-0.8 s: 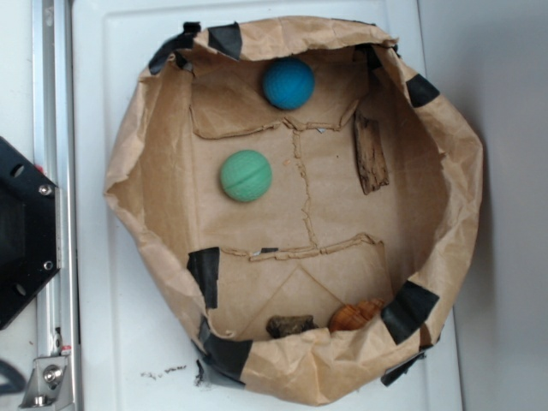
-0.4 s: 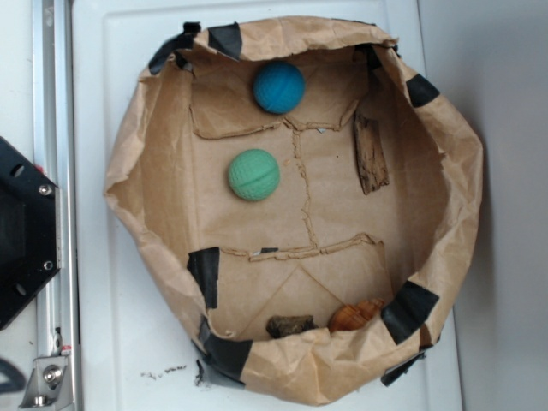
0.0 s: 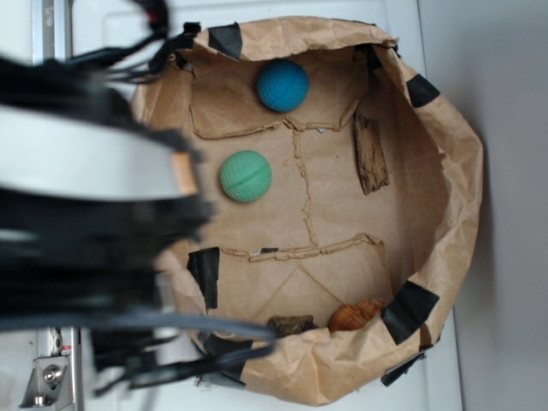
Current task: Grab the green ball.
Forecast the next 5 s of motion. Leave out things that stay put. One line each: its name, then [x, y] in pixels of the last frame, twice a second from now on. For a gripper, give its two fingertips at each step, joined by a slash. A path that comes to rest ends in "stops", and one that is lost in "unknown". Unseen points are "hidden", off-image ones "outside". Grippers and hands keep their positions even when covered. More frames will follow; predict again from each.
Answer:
robot's right gripper: [110, 165]/[129, 297] [228, 160]/[279, 264] [259, 156]/[330, 236] [264, 144]/[325, 211] [260, 151]/[316, 217] [237, 137]/[289, 202] [236, 119]/[287, 181] [237, 133]/[280, 194] [232, 150]/[270, 211] [232, 158]/[268, 215] [235, 167]/[262, 206]

